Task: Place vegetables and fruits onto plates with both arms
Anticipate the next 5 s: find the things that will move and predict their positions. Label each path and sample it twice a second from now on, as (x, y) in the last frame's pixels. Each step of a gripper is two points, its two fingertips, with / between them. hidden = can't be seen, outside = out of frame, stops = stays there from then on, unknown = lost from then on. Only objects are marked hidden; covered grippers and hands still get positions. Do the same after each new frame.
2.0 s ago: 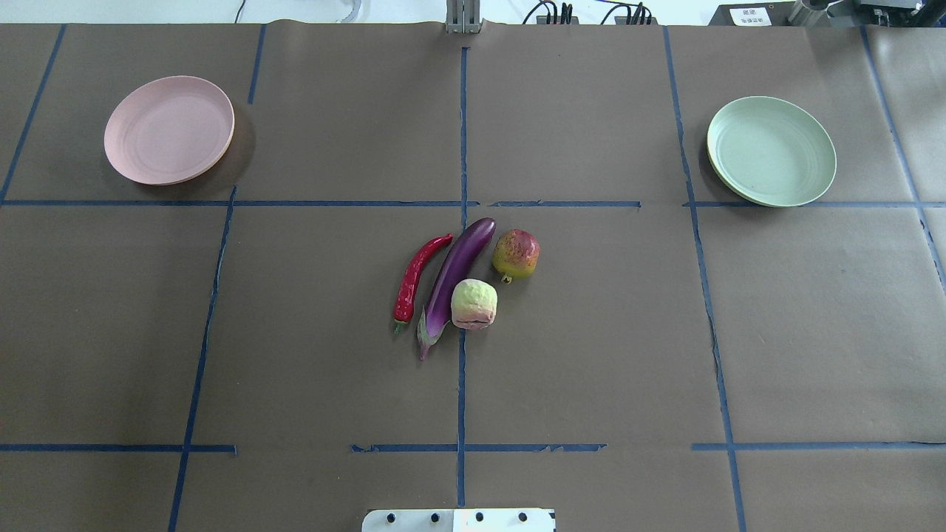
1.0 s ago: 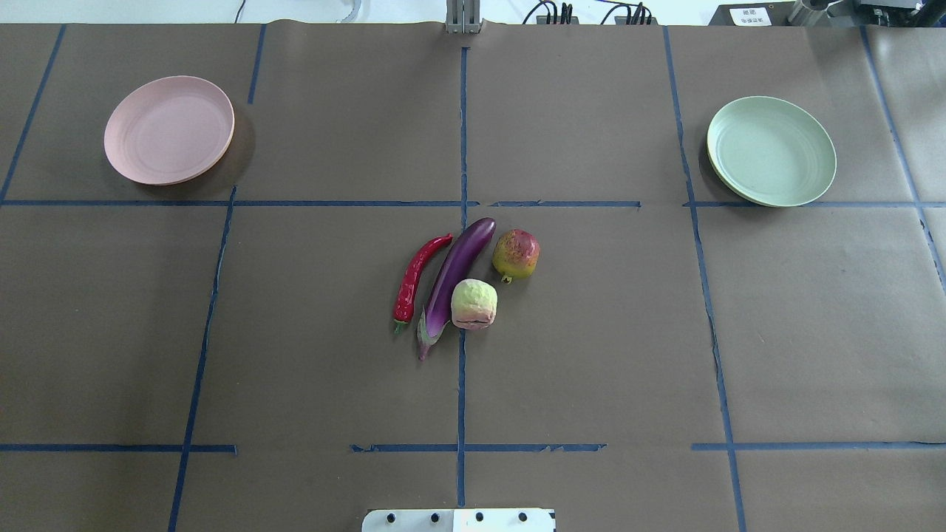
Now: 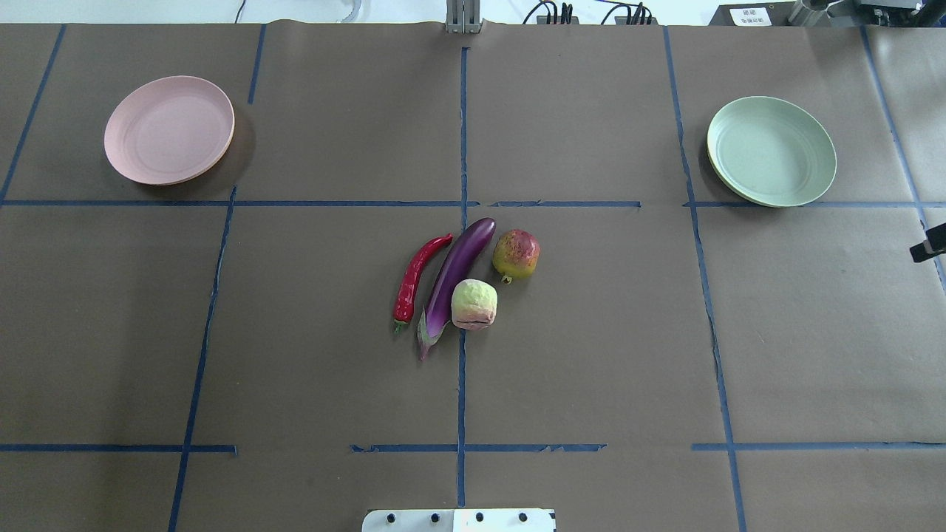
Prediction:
pale green-pink peach: (473, 304) (473, 304) (473, 304) (473, 304) (473, 304) (473, 304) (474, 304) (500, 270) (644, 183) (722, 156) (767, 154)
robot's left gripper: outside outside outside outside outside outside outside outside outside (158, 190)/(207, 189) (324, 222)/(375, 226)
robot's right gripper: (910, 255)/outside (699, 232)/(752, 247) (525, 260)/(581, 285) (446, 270)/(500, 297) (445, 290)/(497, 315) (453, 290)/(503, 314) (453, 293)/(503, 315) (477, 262)/(520, 279) (617, 166)/(666, 174) (754, 123)/(804, 117) (814, 126)/(859, 116)

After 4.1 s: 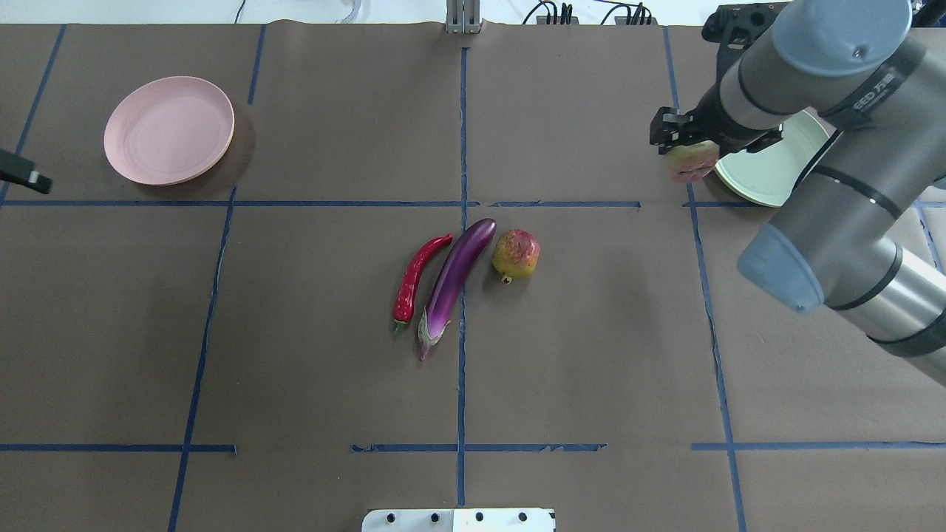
red chili pepper: (417, 279) (417, 279) (417, 279) (417, 279) (417, 279) (405, 264) (324, 177) (207, 108) (152, 114) (151, 126) hidden
pale green-pink peach: (690, 157) (735, 155) (779, 154) (816, 154) (807, 165) (806, 163) hidden hidden (806, 163) stops
robot's left gripper: outside/(43, 190) (209, 196)/(259, 196) (353, 237)/(404, 242) (380, 275)/(427, 283) (392, 291)/(425, 297) (403, 288)/(416, 290) (338, 191)/(352, 189) (187, 120)/(201, 121) (138, 130)/(153, 130) (119, 126)/(171, 126) (136, 119)/(188, 116)
robot's right gripper: (659, 150)/(708, 155) (782, 118)/(831, 110) (819, 132)/(864, 122) (807, 144)/(862, 134) (799, 137)/(853, 128) (777, 129)/(831, 124) (668, 157)/(721, 170) (559, 221)/(612, 241) (525, 246)/(577, 265) (502, 245)/(553, 265) (492, 251)/(542, 271)

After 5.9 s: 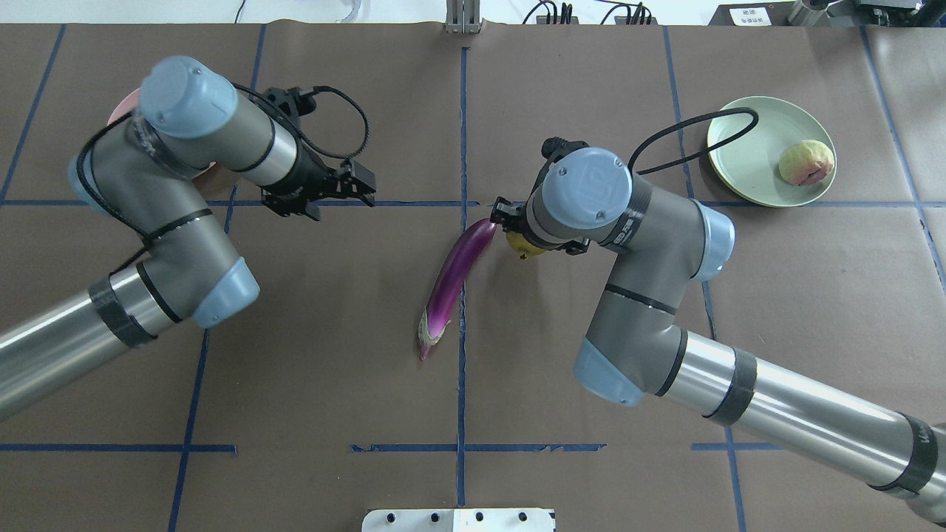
purple eggplant: (454, 284) (454, 284) (454, 284) (454, 284) (455, 285) (440, 248) (330, 177) (205, 101) (178, 96) (175, 103) (176, 106)
red-yellow pomegranate: (529, 233) (610, 171) (698, 128) (769, 121) (779, 117) (782, 110) hidden hidden hidden (782, 109) (782, 109)
robot's left gripper: (321, 216)/(371, 204) (383, 278)/(435, 279) (402, 299)/(455, 305) (408, 309)/(461, 318) (420, 315)/(463, 323) (421, 287)/(441, 290) (304, 191)/(324, 191) (186, 128)/(203, 126) (157, 129)/(184, 127) (80, 118)/(133, 121) outside
robot's right gripper: (510, 228)/(549, 244) (590, 160)/(632, 170) (694, 126)/(737, 126) (751, 126)/(796, 124) (750, 127)/(806, 123) (735, 117)/(791, 115) (710, 123)/(766, 130) (703, 138)/(760, 151) (713, 146)/(770, 159) (779, 153)/(837, 162) (907, 169)/outside

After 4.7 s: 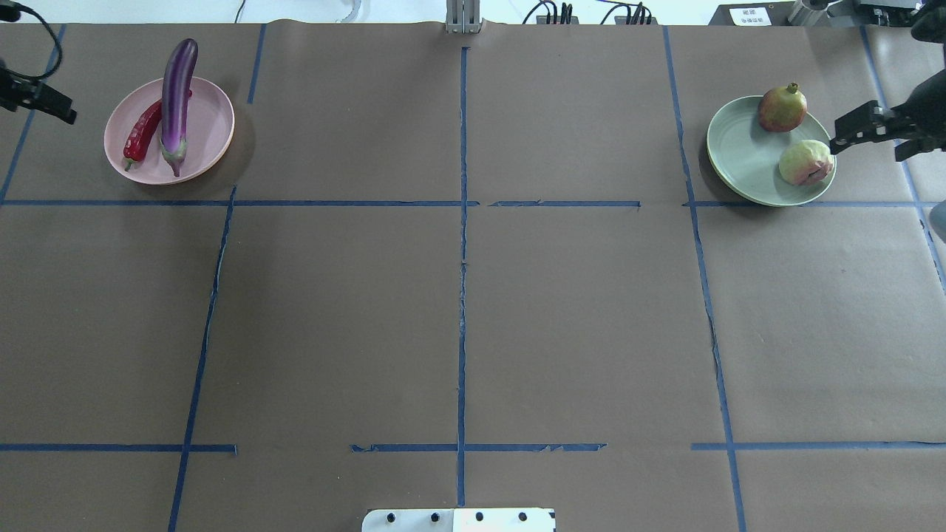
robot's left gripper: (19, 107)/(72, 119) outside outside outside outside outside outside outside outside outside outside
robot's right gripper: (832, 151)/(893, 156) outside outside outside outside outside outside stops

